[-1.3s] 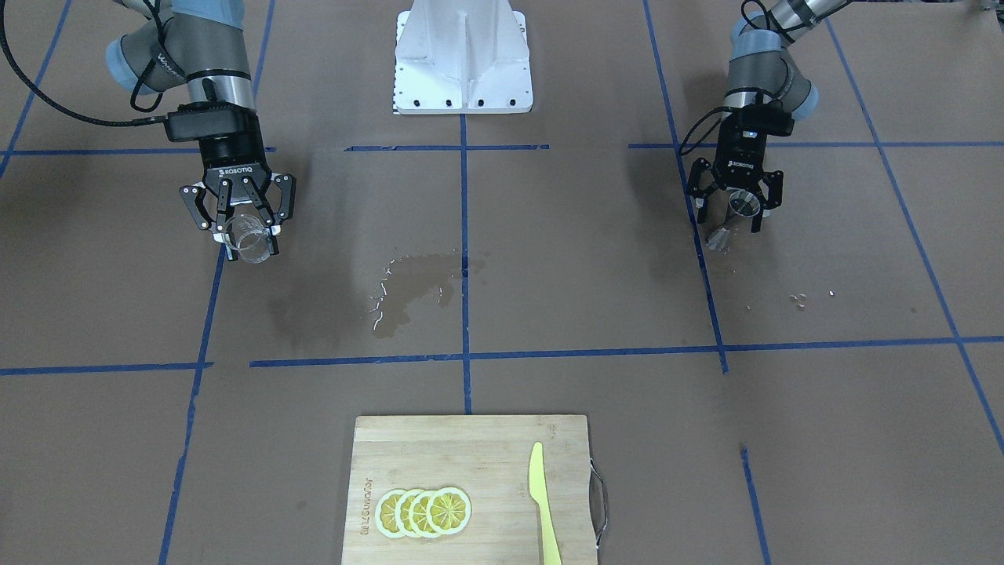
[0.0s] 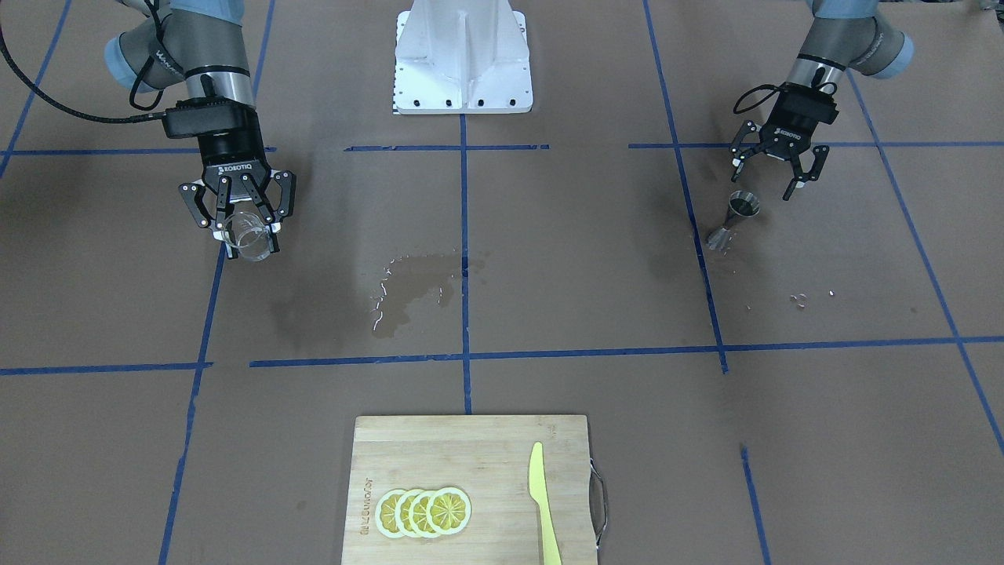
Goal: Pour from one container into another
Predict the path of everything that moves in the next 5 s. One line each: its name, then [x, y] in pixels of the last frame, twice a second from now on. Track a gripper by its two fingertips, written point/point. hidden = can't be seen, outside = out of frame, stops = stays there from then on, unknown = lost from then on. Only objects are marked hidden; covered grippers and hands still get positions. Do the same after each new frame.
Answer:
small clear glass cup: [249, 235] [230, 244] [211, 252] [192, 260] [197, 250] [196, 250] [195, 248] [195, 244] stops
robot's left gripper: [782, 201]/[734, 184] [841, 204]/[790, 187] [917, 205]/[862, 189] [950, 193]/[896, 173] [952, 194]/[898, 174] [952, 197]/[898, 176] [953, 199]/[898, 179] stops
robot's right gripper: [271, 254]/[236, 259] [259, 258]/[223, 262] [229, 267]/[194, 272] [206, 280]/[173, 284] [216, 268]/[183, 271] [216, 266]/[184, 269] [207, 268]/[176, 271] [207, 261]/[176, 264] [213, 255]/[182, 259] stops

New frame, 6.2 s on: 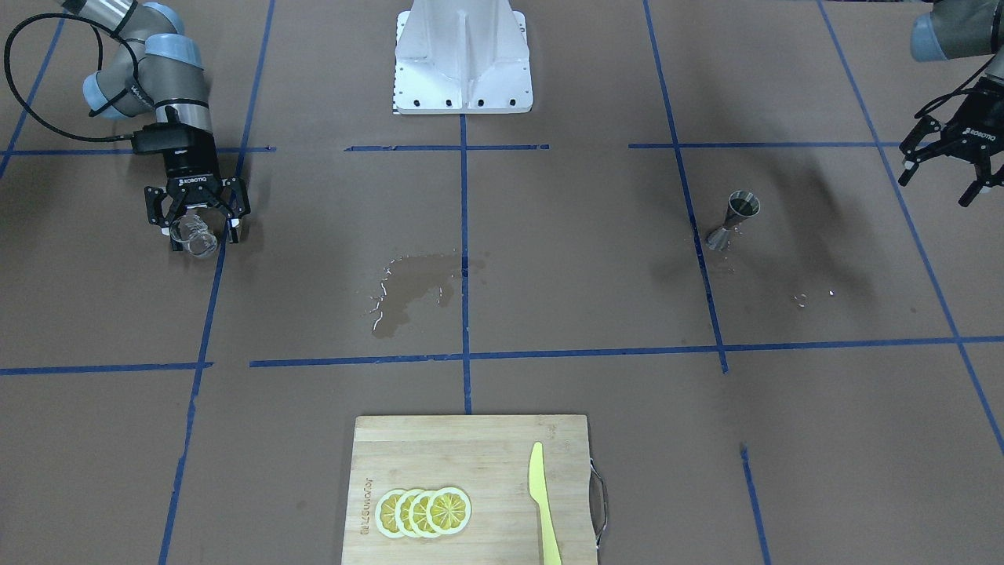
robot's left gripper: [959, 205]/[903, 186] [961, 207]/[904, 188] [962, 206]/[905, 188] [962, 206]/[905, 188] [963, 204]/[907, 187] [964, 203]/[908, 185] [957, 195]/[906, 177] [956, 189]/[907, 171] [969, 183]/[919, 164] outside/[952, 157] outside/[965, 155]
robot's right gripper: [229, 245]/[179, 251] [232, 239]/[177, 248] [215, 219]/[160, 230] [198, 191]/[145, 205] [149, 185]/[95, 198] [85, 190]/[29, 200] [11, 230]/outside outside outside outside outside

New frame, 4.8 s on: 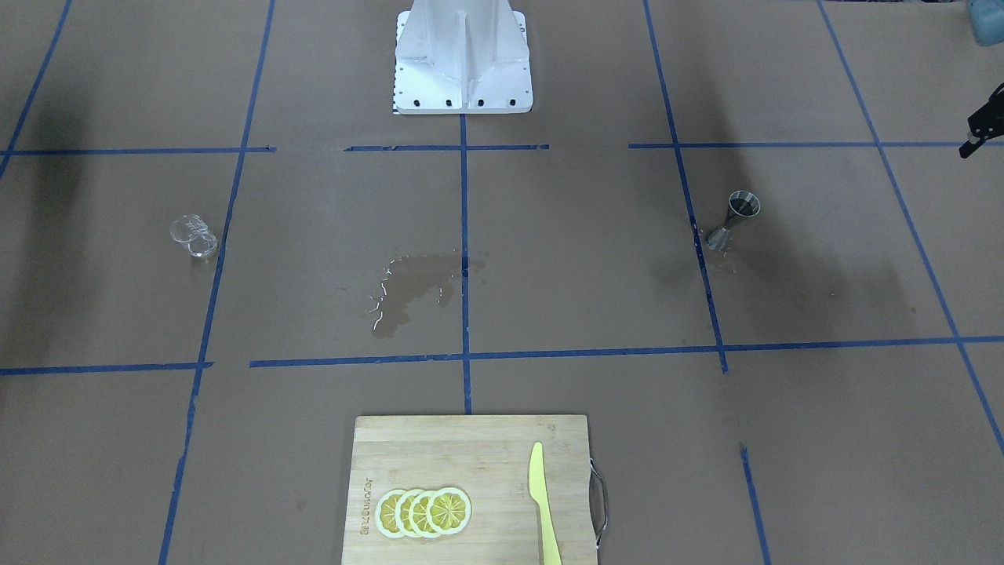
robot's left gripper: outside/[963, 155] outside/[966, 154] outside/[966, 163] outside/[971, 175] outside/[980, 160] stops

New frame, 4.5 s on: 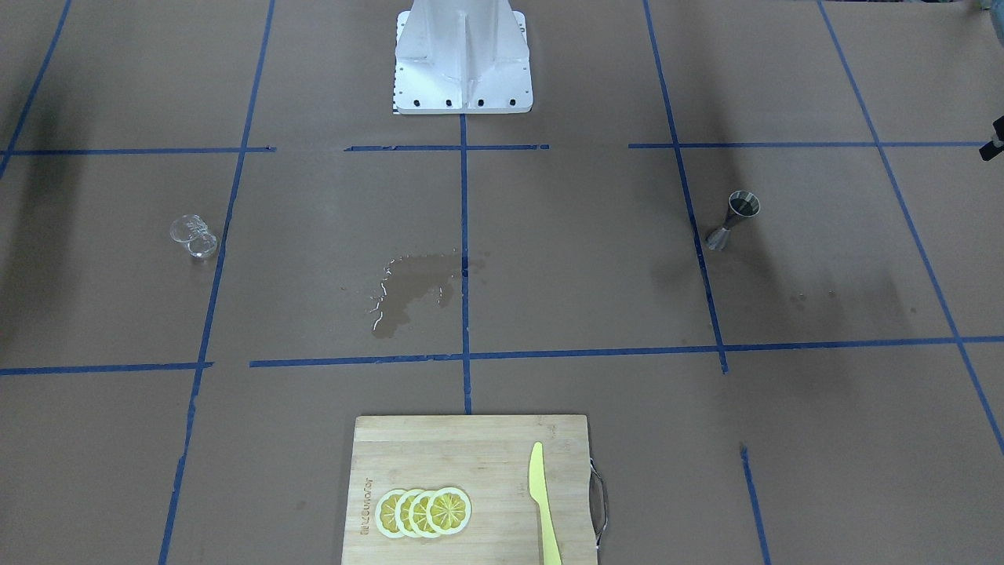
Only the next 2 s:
long metal reacher tool: hidden hidden hidden [744, 419] [719, 380]

